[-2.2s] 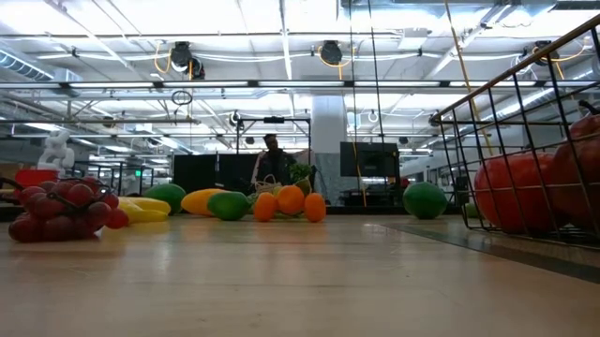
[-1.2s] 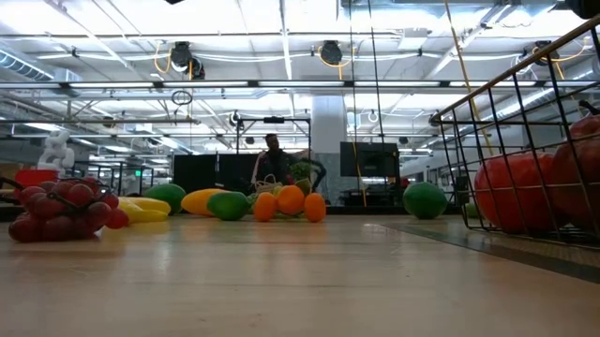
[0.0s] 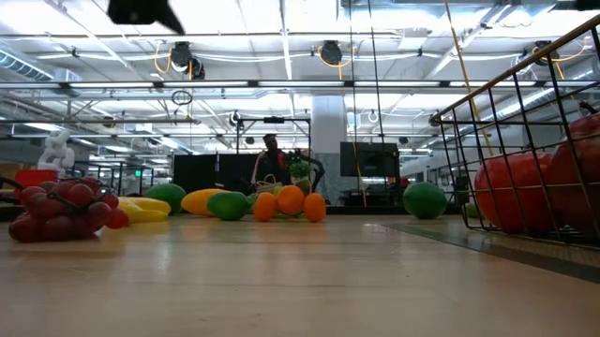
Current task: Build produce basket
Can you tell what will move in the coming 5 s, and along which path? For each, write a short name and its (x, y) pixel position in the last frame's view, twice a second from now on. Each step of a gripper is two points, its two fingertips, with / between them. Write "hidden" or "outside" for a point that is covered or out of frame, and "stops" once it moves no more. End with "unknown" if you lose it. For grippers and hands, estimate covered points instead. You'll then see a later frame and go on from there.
yellow mango: (211, 202) (211, 202) (211, 202) (211, 202) (211, 202) (211, 202) (212, 196) (223, 153) (251, 64) (273, 20) hidden
robot's left gripper: (184, 36)/(200, 1) (171, 63)/(197, 41) (217, 89)/(229, 75) (215, 144)/(224, 147) (200, 178)/(212, 184) (203, 194)/(215, 203) (204, 199)/(211, 206) (213, 156)/(221, 158) (245, 68)/(259, 55) (266, 29)/(282, 4) outside
robot's right gripper: outside outside outside outside/(448, 30) outside/(442, 36) (428, 0)/(439, 39) (425, 3)/(437, 41) (426, 7)/(438, 43) (426, 2)/(435, 40) outside/(431, 16) outside/(432, 3)

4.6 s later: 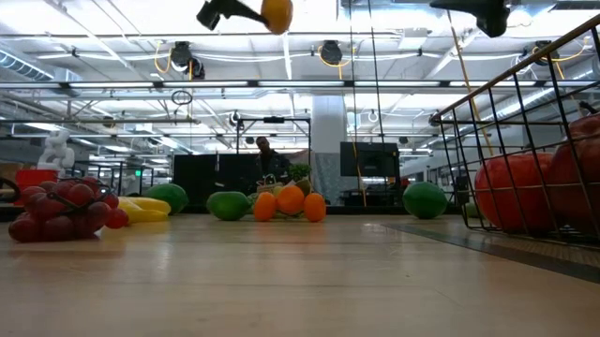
yellow mango: (277, 13) hidden hidden hidden hidden (276, 1) (285, 3) (298, 5) (318, 5) (331, 4) (373, 1)
robot's left gripper: (270, 22)/outside outside outside outside outside (266, 6)/outside (270, 7)/outside (305, 15)/outside (324, 14)/outside (325, 13)/outside (292, 37)/outside
robot's right gripper: outside/(431, 12) outside/(433, 2) outside/(433, 4) outside/(426, 16) outside/(394, 3) outside outside outside/(330, 5) outside/(324, 17) outside/(325, 12) outside/(348, 4)

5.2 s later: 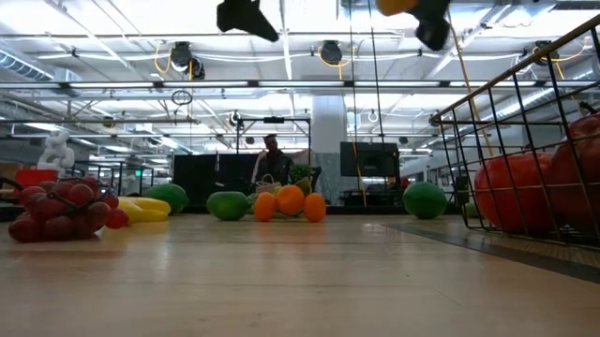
yellow mango: (400, 0) (502, 7) (542, 33) (581, 60) (583, 87) (582, 107) (581, 122) (578, 127) (576, 133) stops
robot's left gripper: (276, 41)/outside (266, 48)/(280, 13) (268, 42)/(280, 16) outside outside outside (209, 58)/(215, 38) (201, 86)/(219, 76) (127, 135)/(162, 134) (95, 186)/(146, 192) (117, 219)/(147, 220)
robot's right gripper: outside/(381, 10) outside/(477, 46) (511, 25)/(522, 69) (561, 68)/(581, 103) (572, 110)/(582, 138) (580, 127)/(582, 155) (555, 93)/(572, 133) (506, 29)/(517, 84) outside/(544, 44) (463, 11)/(460, 58) outside/(405, 15)

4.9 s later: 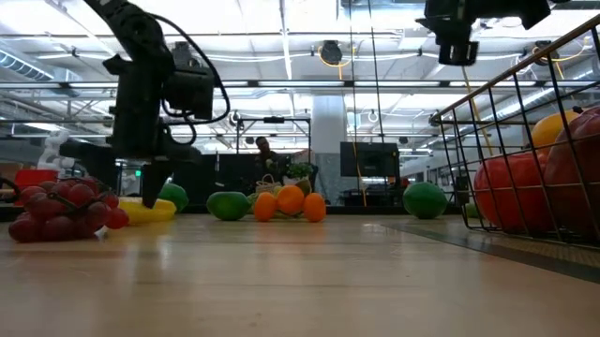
yellow banana: (139, 210) (167, 201) (207, 114) (247, 26) (253, 12) (263, 0) (286, 0) (288, 0) hidden hidden hidden
robot's left gripper: (110, 214)/(145, 216) (139, 214)/(152, 213) (202, 120)/(213, 109) (236, 48)/(243, 29) outside (285, 4)/outside (302, 1)/outside (300, 7)/outside outside (202, 34)/outside (185, 47)/(196, 14)
robot's right gripper: outside/(415, 25) outside outside outside outside outside outside outside outside outside outside

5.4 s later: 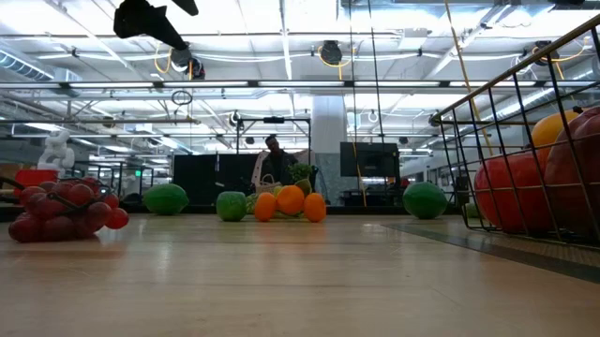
robot's left gripper: (184, 49)/(196, 16) (185, 49)/(196, 16) (183, 47)/(194, 14) (183, 47)/(194, 14) (185, 48)/(199, 16) (191, 54)/(212, 28) (208, 57)/(229, 36) (212, 59)/(233, 37) (212, 59)/(233, 37) (214, 58)/(235, 35) (220, 50)/(240, 25)
robot's right gripper: outside outside outside outside (380, 15)/(396, 46) (441, 123)/(462, 135) (465, 168)/(492, 172) (480, 191)/(502, 188) (482, 206)/(503, 201) (496, 217)/(511, 214) (503, 206)/(515, 205)

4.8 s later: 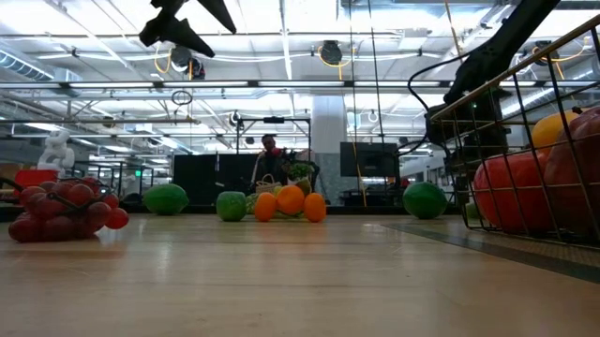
green cucumber: (493, 211) hidden (527, 93) hidden hidden hidden hidden (537, 18) (550, 54) (560, 85) (559, 97)
robot's left gripper: (216, 56)/(237, 33) (223, 43)/(243, 16) (223, 35)/(241, 5) (220, 26)/outside (219, 23)/outside (219, 26)/outside (226, 25)/outside (247, 32)/outside (269, 23)/outside stops
robot's right gripper: (500, 216)/(510, 214) (516, 178)/(529, 178) (511, 101)/(526, 105) (488, 25)/(501, 35) outside outside outside (544, 24)/(530, 44) (569, 65)/(549, 81) (575, 97)/(553, 110) (573, 109)/(548, 121)

